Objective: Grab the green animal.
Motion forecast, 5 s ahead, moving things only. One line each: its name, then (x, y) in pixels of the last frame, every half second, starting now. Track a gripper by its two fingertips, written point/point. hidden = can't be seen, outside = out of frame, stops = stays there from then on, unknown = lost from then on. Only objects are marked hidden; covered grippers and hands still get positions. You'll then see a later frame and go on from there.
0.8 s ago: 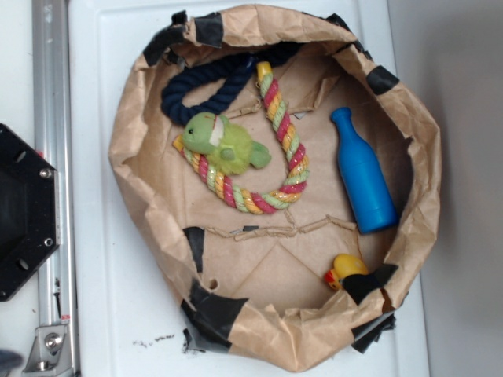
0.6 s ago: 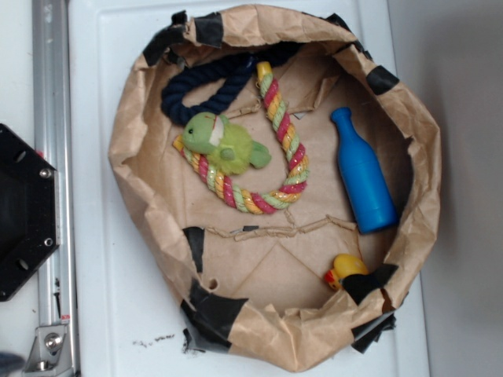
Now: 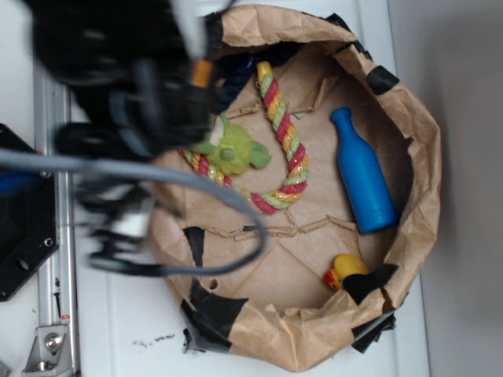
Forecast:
green plush animal: (224, 145) (224, 145) (219, 146) (223, 149) (235, 145) (239, 142) (239, 142) (239, 142) (239, 142) (237, 138) (225, 141)
multicolored rope toy: (253, 159) (253, 159) (253, 159) (255, 159) (256, 159) (256, 159) (256, 159) (258, 160) (264, 161) stops
robot's right gripper: (173, 126)/(149, 223) (294, 113)/(268, 180) (238, 91)/(199, 146) (245, 78)/(208, 131) (234, 77)/(215, 124) (252, 113)/(254, 141) (253, 134)/(248, 179) (258, 91)/(232, 157) (271, 122)/(237, 178) (266, 136)/(242, 171) (255, 132)/(238, 165)

